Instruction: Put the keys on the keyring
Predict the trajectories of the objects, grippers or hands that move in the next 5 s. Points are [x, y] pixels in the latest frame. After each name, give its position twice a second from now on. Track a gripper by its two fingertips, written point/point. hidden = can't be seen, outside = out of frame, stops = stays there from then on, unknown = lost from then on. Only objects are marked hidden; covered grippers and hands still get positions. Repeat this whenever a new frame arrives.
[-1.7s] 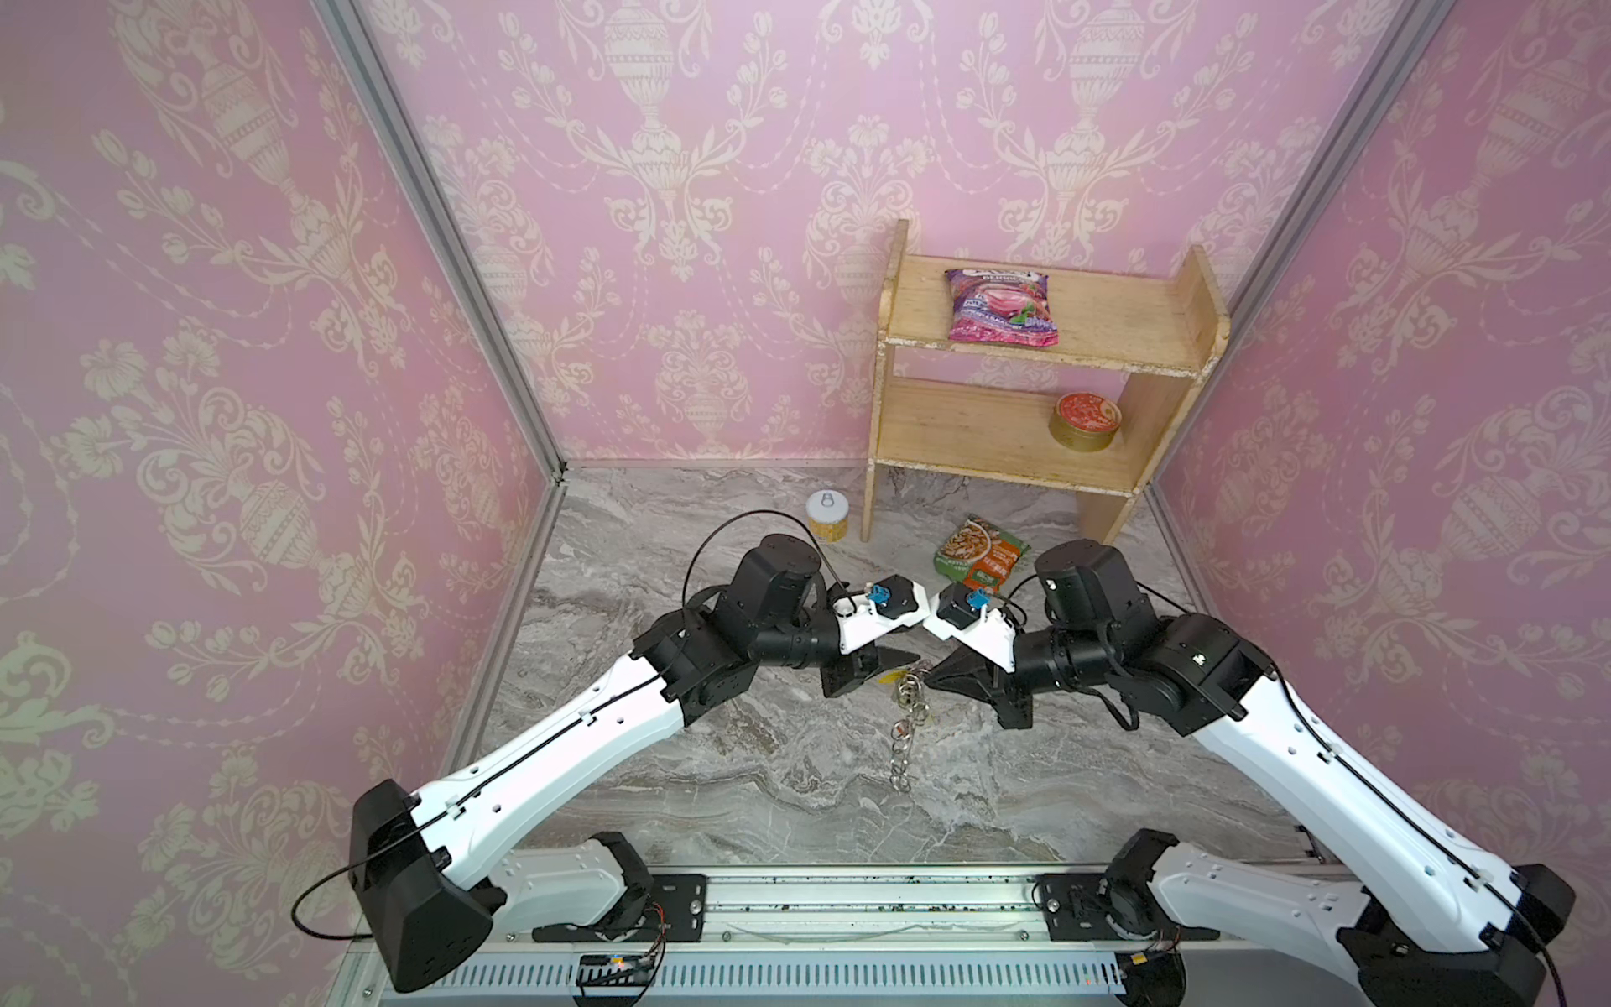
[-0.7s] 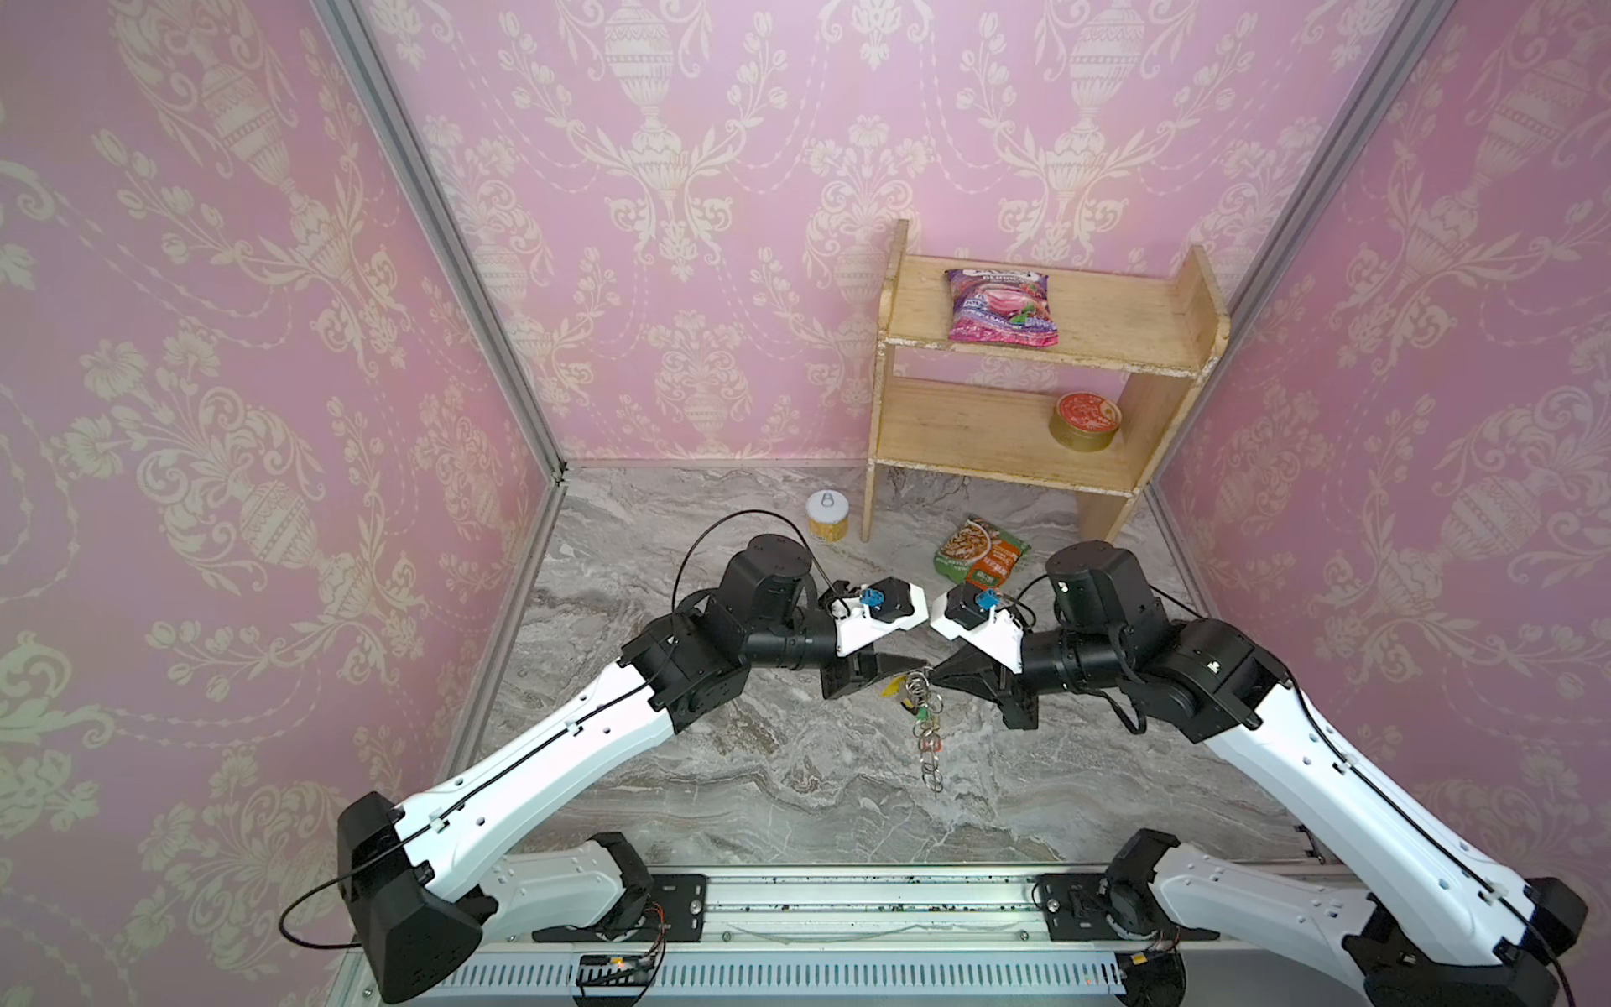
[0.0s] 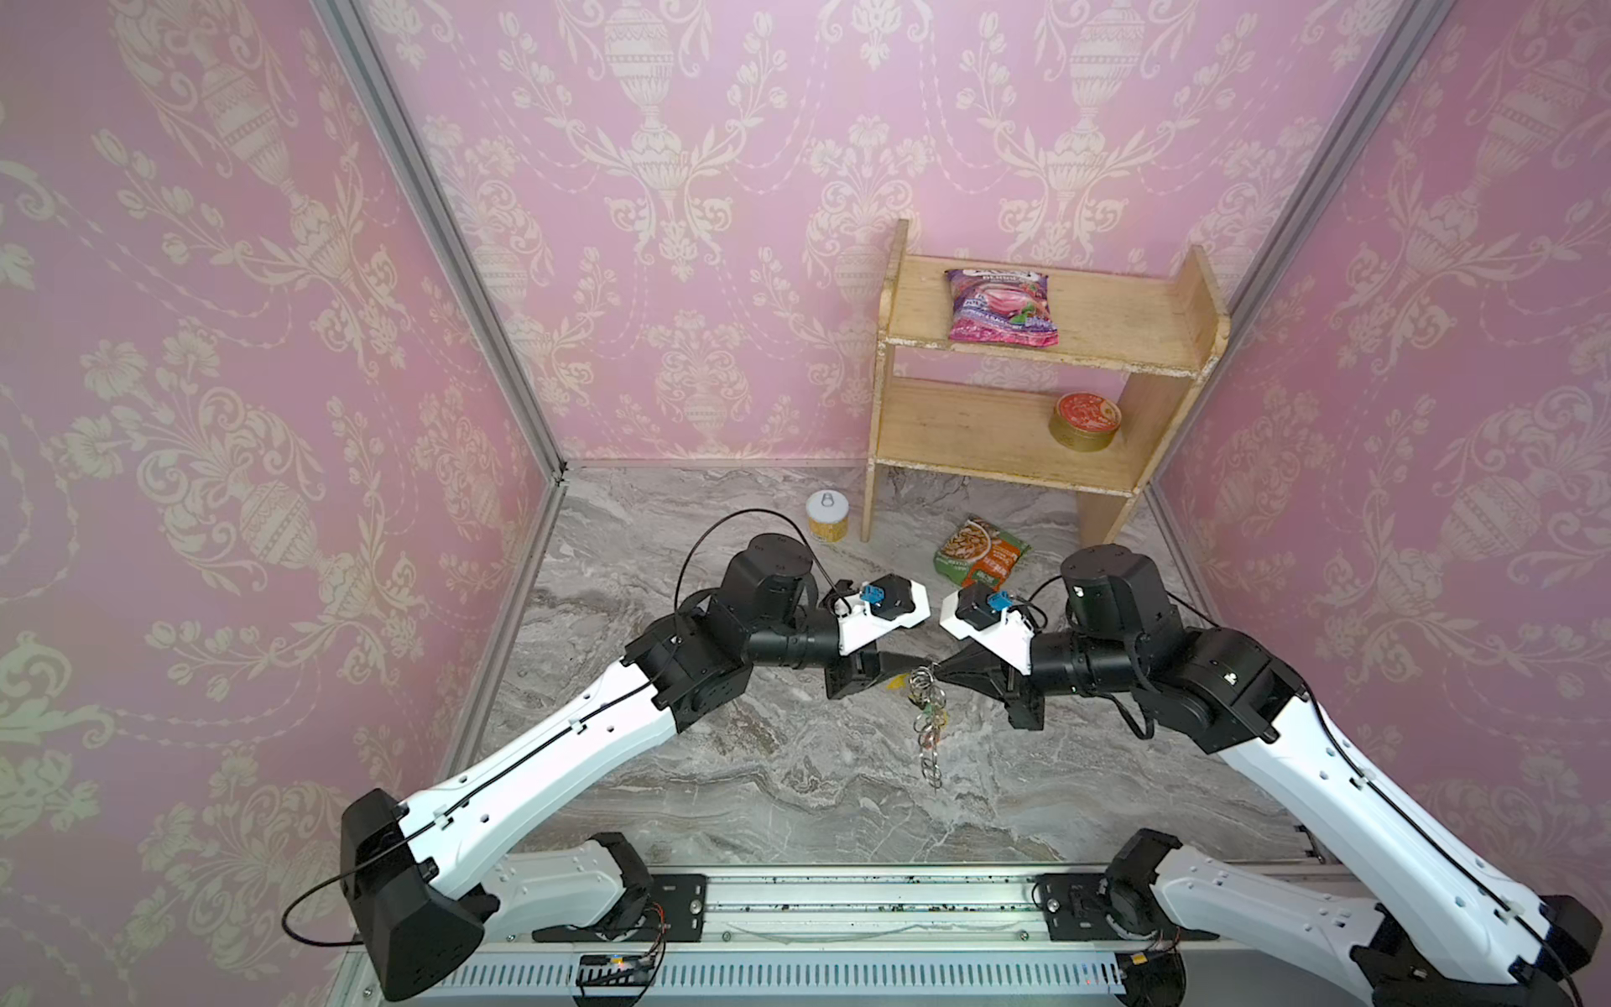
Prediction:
large metal keyring with tagged keys: [929, 725] [936, 721] [943, 716] [949, 710] [928, 689] [942, 687] [931, 706] [901, 759] [920, 784] stops
robot's left gripper: [921, 626]/[927, 663] [926, 637]/[931, 664] [933, 654]/[934, 659] [935, 652]/[935, 653] [928, 633]/[928, 634] [924, 629]/[924, 630] [910, 647]/[910, 647] [897, 714]/[897, 715] [903, 746]/[903, 747] stops
robot's right gripper: [936, 673]/[936, 672] [937, 666]/[937, 665] [942, 661]/[942, 660] [943, 654]/[943, 653] [949, 662]/[968, 612] [950, 642]/[967, 603] [951, 639]/[969, 600] [949, 652]/[970, 617] [943, 669]/[964, 642] [951, 696]/[969, 688] [929, 704]/[943, 698]

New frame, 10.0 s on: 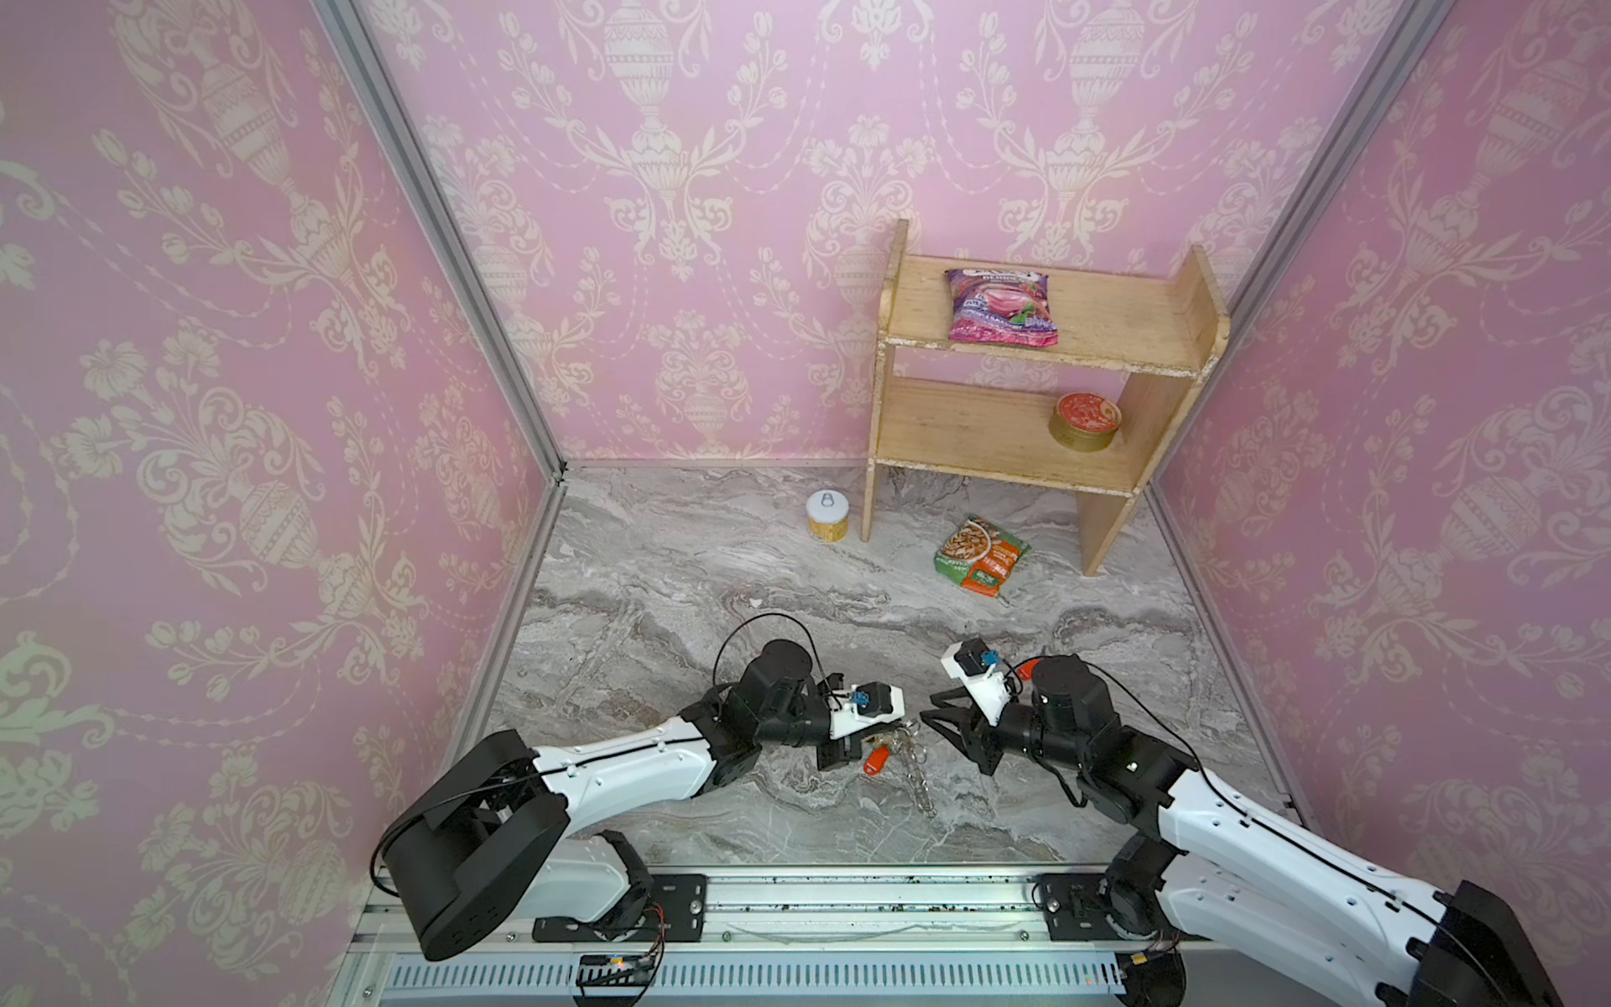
robot's left gripper: [899, 725]/[899, 725] [899, 727]/[899, 727] [899, 726]/[899, 727] [899, 726]/[899, 727] [898, 725]/[898, 726] [897, 725]/[898, 725] [898, 721]/[898, 721] [899, 700]/[903, 728] [881, 650]/[893, 689] [870, 633]/[889, 670] [843, 678]/[860, 703]
robot's right gripper: [921, 715]/[930, 701] [913, 715]/[922, 699] [907, 728]/[914, 713] [908, 727]/[914, 713] [906, 727]/[911, 716] [905, 726]/[907, 720] [909, 717]/[909, 717] [920, 710]/[920, 709] [929, 713]/[929, 713] [910, 724]/[910, 723] [885, 736]/[886, 735]

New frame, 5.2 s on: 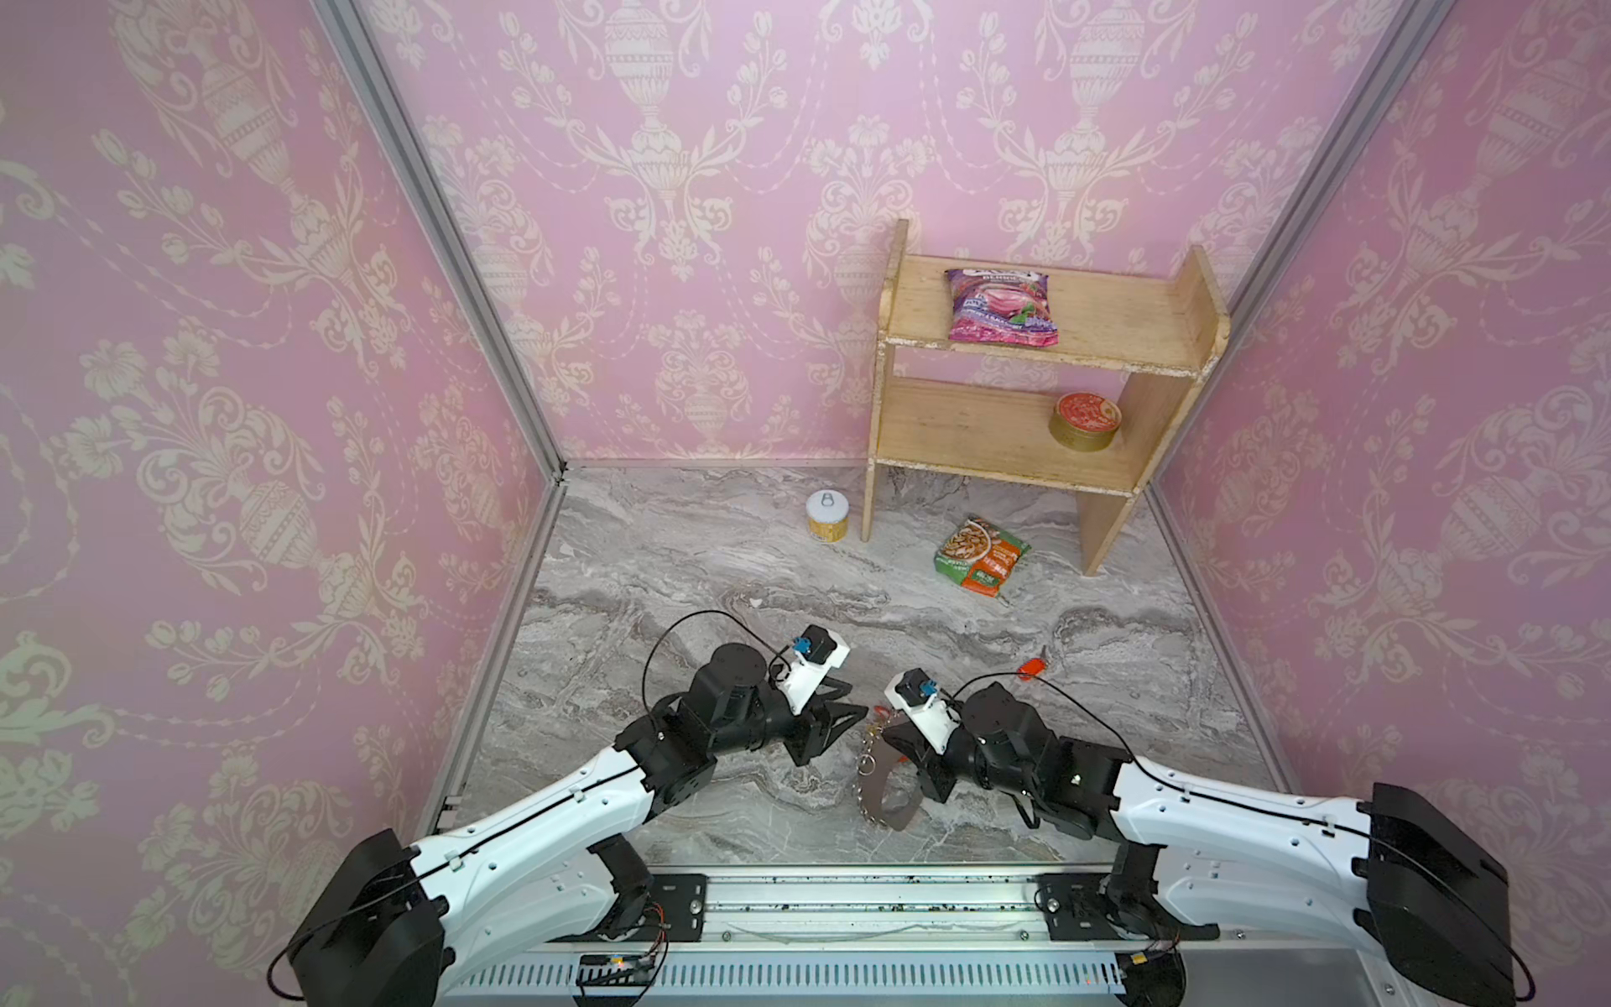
large metal keyring with tagged keys: [889, 773] [889, 777] [889, 778] [893, 778] [894, 775] [894, 775] [897, 775] [901, 775] [906, 758] stops
robot's left gripper: [850, 691]/[866, 712] [863, 716]/[871, 733] [873, 723]/[878, 738] [877, 730]/[879, 738] [878, 727]/[882, 740] [877, 721]/[882, 739] [882, 732]/[882, 733] [882, 735]/[883, 736] [885, 718]/[885, 719] stops

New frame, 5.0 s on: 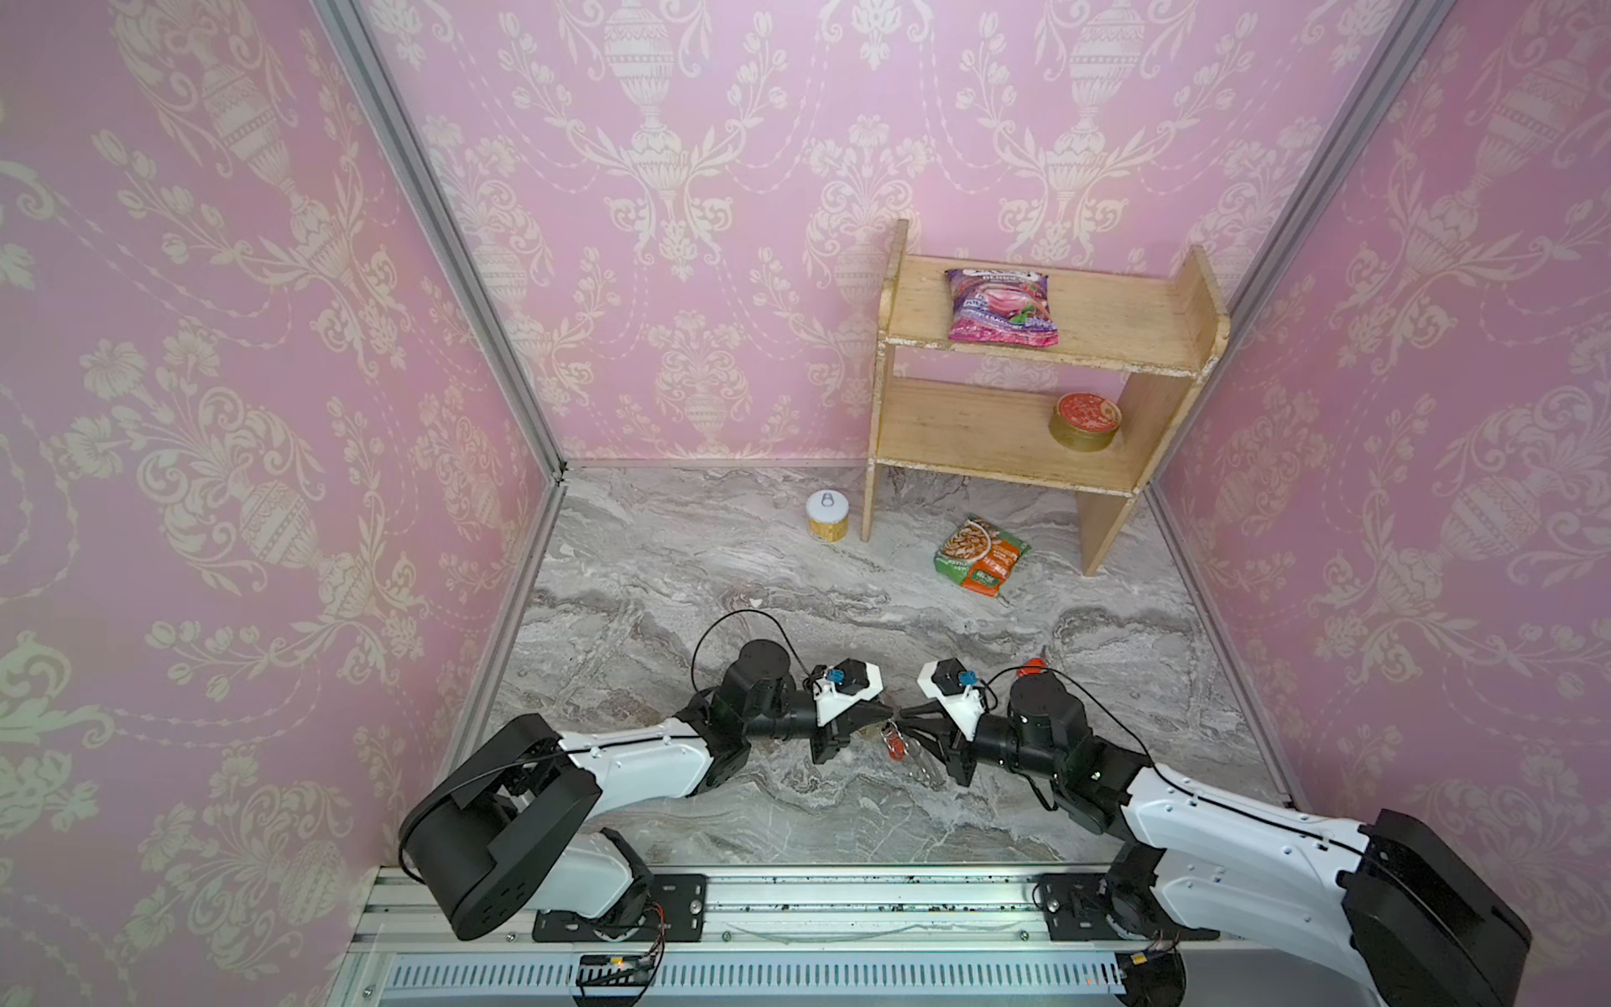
large metal keyring with tagged keys: [916, 753] [916, 750] [916, 748] [924, 747] [929, 740] [931, 738] [931, 738] [934, 735] [934, 728] stops

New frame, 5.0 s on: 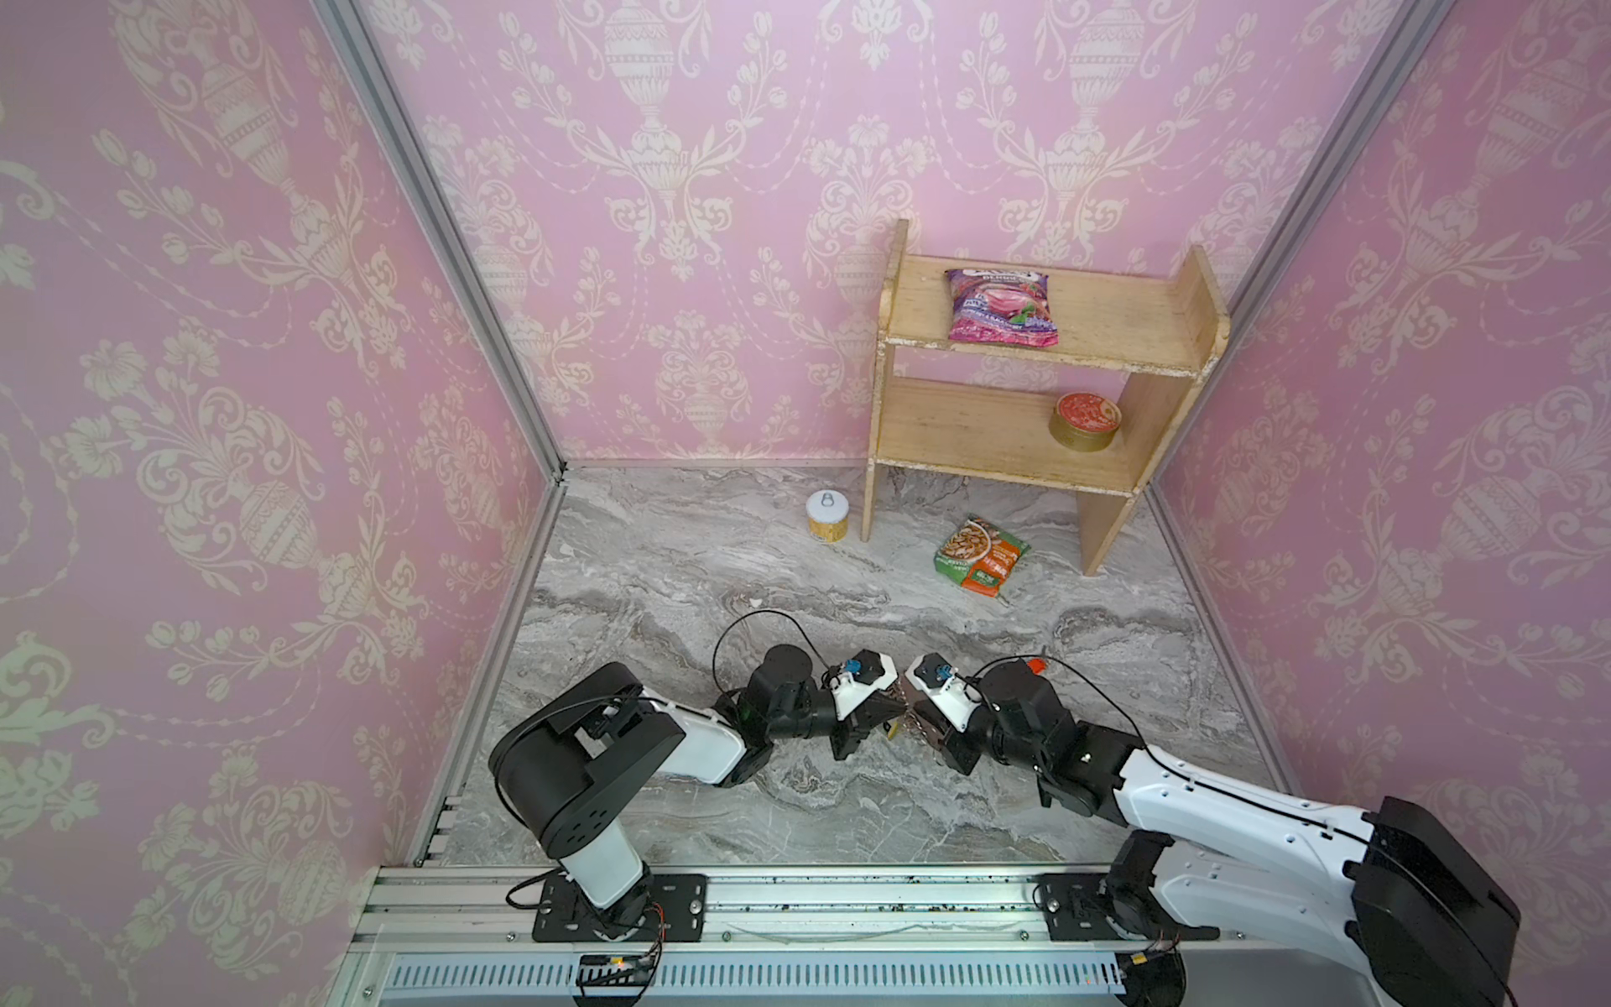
robot's left gripper: [903, 709]/[904, 709] [896, 707]/[896, 708] [889, 711]/[889, 711] [873, 731]/[873, 732] stops
robot's right gripper: [916, 708]/[916, 708] [909, 716]/[936, 685] [949, 631]/[1010, 621] [1002, 653]/[1059, 671] [1029, 659]/[1070, 671] [1010, 652]/[1050, 664] [1000, 638]/[1042, 643] [1017, 644]/[1032, 640] [1024, 657]/[1034, 654] stops

